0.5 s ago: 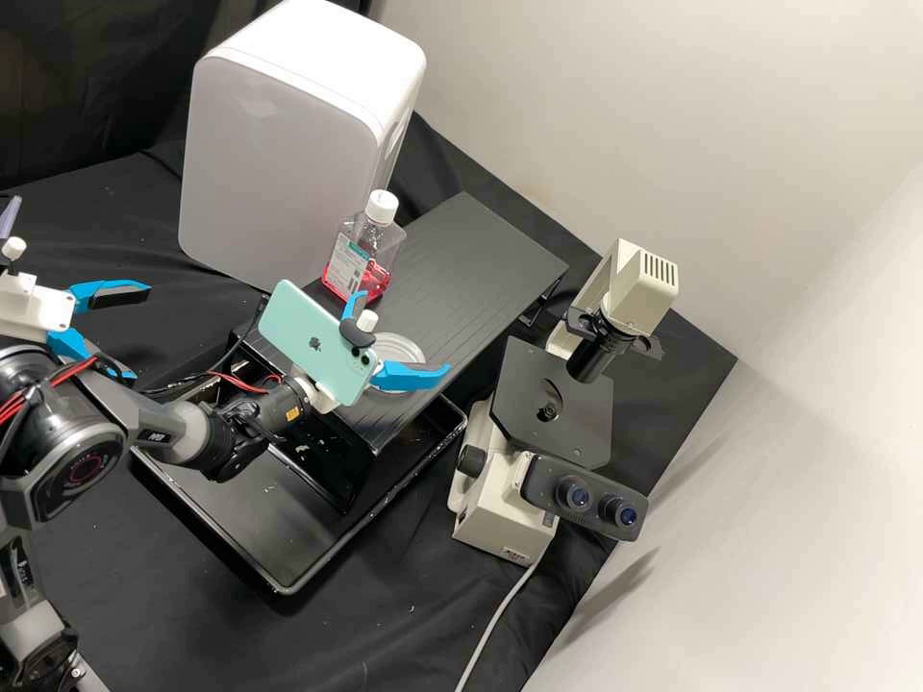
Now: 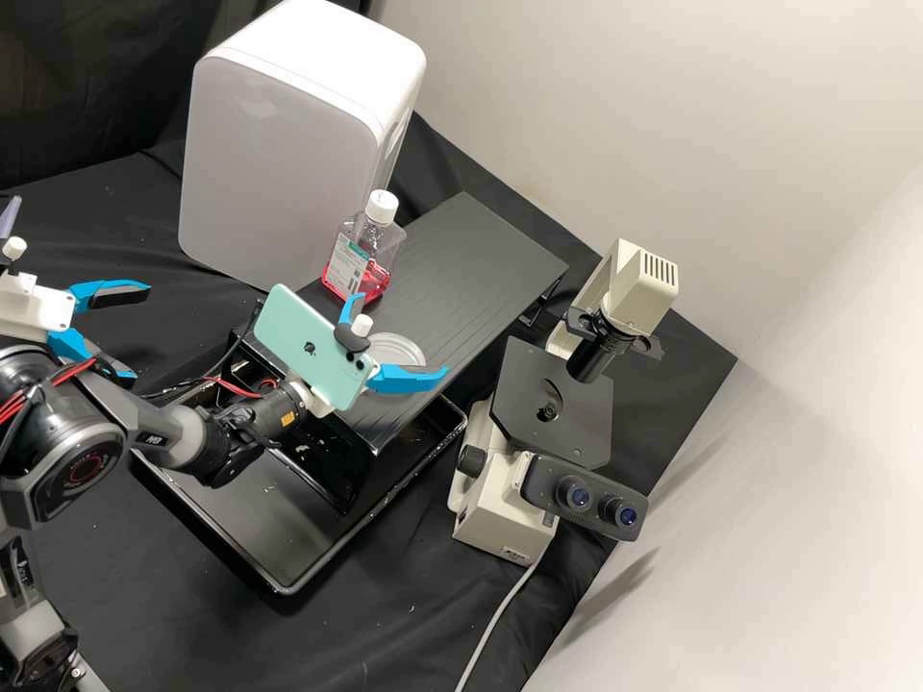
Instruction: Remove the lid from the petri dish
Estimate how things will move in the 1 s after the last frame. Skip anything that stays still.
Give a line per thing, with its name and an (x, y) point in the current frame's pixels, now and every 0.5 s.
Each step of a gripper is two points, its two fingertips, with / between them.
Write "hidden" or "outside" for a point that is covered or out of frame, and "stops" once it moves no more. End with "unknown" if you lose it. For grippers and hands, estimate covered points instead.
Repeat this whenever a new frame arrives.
robot's right gripper: (440, 373)/(360, 300) (416, 383)/(335, 312) (412, 394)/(333, 325)

